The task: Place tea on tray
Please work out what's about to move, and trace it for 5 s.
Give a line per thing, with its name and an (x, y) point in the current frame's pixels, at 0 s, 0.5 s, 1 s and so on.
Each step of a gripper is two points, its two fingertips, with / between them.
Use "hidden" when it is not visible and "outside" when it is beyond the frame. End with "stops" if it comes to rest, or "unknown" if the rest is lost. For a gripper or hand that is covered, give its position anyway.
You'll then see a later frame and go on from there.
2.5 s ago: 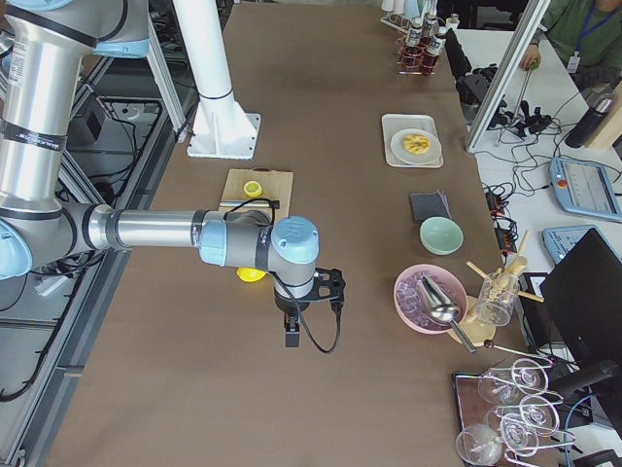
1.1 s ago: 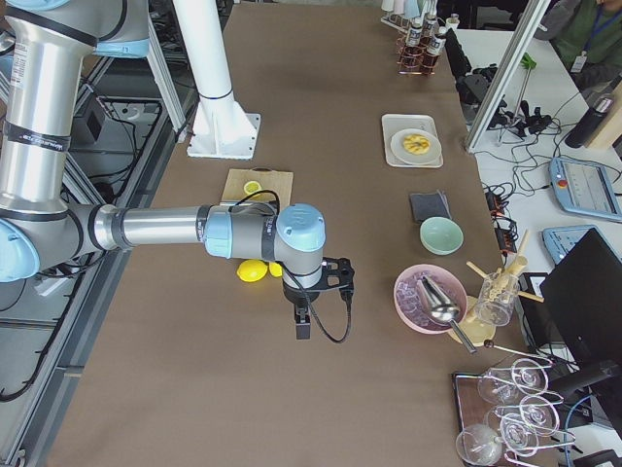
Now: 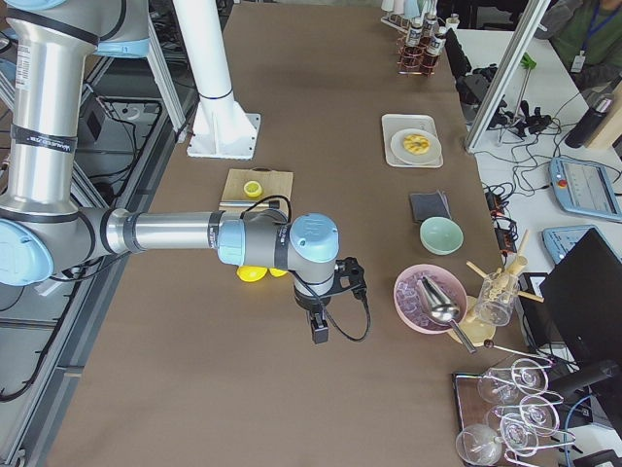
robot's left gripper: outside outside outside outside/(377, 4) (394, 6)/(391, 13) (405, 11)/(404, 17) (414, 10)/(414, 16) (418, 19)/(418, 25) stops
robot's right gripper: (308, 303)/(317, 337) (318, 289)/(330, 322) (338, 265)/(350, 296) (346, 233)/(358, 262) (347, 203)/(358, 230) (346, 200)/(357, 226) stops

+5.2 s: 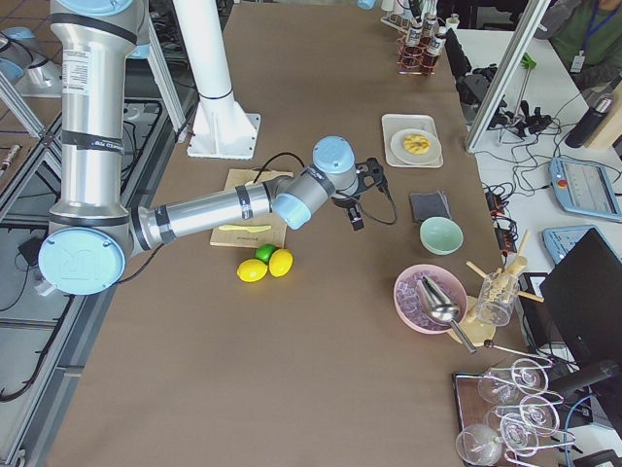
dark tea bottle with white cap: (411, 46) (411, 46) (411, 46) (412, 37) (413, 24) (414, 10) (398, 28) (382, 46) (368, 74) hidden hidden
robot's left gripper: (417, 18)/(417, 25) (416, 21)/(416, 27) (416, 23)/(416, 28) (419, 20)/(419, 23) (422, 0)/(422, 3) outside outside (389, 21)/(386, 23) (373, 54)/(369, 57) (357, 77)/(352, 81) (342, 90)/(337, 94)
robot's right gripper: (345, 198)/(357, 224) (345, 198)/(357, 225) (345, 198)/(357, 224) (345, 198)/(357, 224) (345, 198)/(356, 225) (344, 197)/(356, 223) (341, 173)/(355, 198) (345, 160)/(361, 183) (346, 143)/(365, 161) (345, 137)/(364, 153) (345, 136)/(364, 151)

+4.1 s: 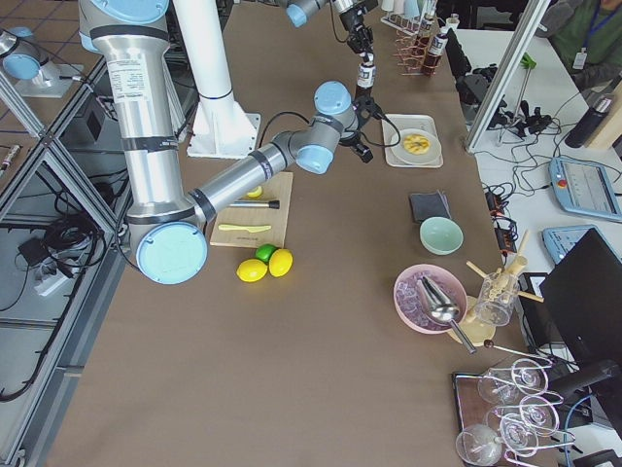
dark tea bottle with white cap: (365, 80) hidden hidden hidden hidden hidden hidden hidden (337, 118) stops
robot's left gripper: (370, 60)/(366, 63) (354, 80)/(349, 84) (341, 92)/(336, 96) (338, 94)/(333, 99) (340, 92)/(331, 99) (348, 76)/(335, 86) (368, 38)/(361, 44) (368, 1)/(361, 10) outside outside outside
robot's right gripper: (346, 141)/(365, 159) (345, 136)/(364, 152) (345, 135)/(364, 151) (345, 135)/(364, 151) (345, 135)/(364, 151) (346, 127)/(365, 143) (343, 110)/(361, 125) (333, 95)/(350, 108) (321, 86)/(337, 98) (326, 84)/(341, 96) (331, 88)/(345, 99)

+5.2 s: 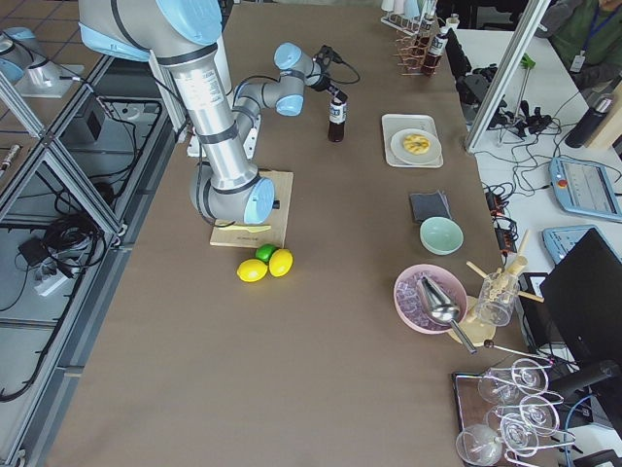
dark tea bottle with white cap: (337, 118) (337, 118) (337, 117) (342, 113) (357, 105) (371, 97) (384, 94) (395, 98) (407, 101) (412, 104) (411, 105)
robot's right gripper: (332, 89)/(346, 99) (334, 91)/(346, 100) (336, 93)/(345, 101) (339, 91)/(344, 96) (349, 78)/(354, 83) (370, 70)/(374, 76) (398, 67)/(402, 72) (419, 74)/(422, 79) (421, 80)/(425, 84) (417, 80)/(421, 85) (416, 79)/(421, 86)

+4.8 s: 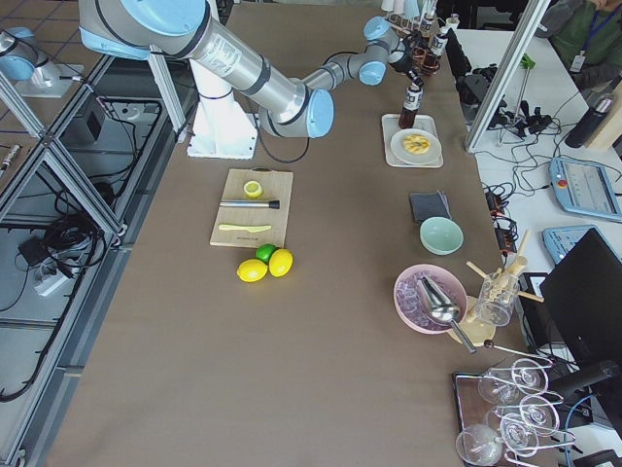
robot's right gripper: (417, 81)/(421, 86) (415, 70)/(424, 82) (417, 70)/(428, 86) (410, 132)/(419, 154) (365, 224)/(373, 250) (324, 298)/(332, 329) (302, 326)/(307, 359) (301, 319)/(305, 353) (301, 318)/(303, 353) (304, 318)/(307, 353) (306, 315)/(309, 350)

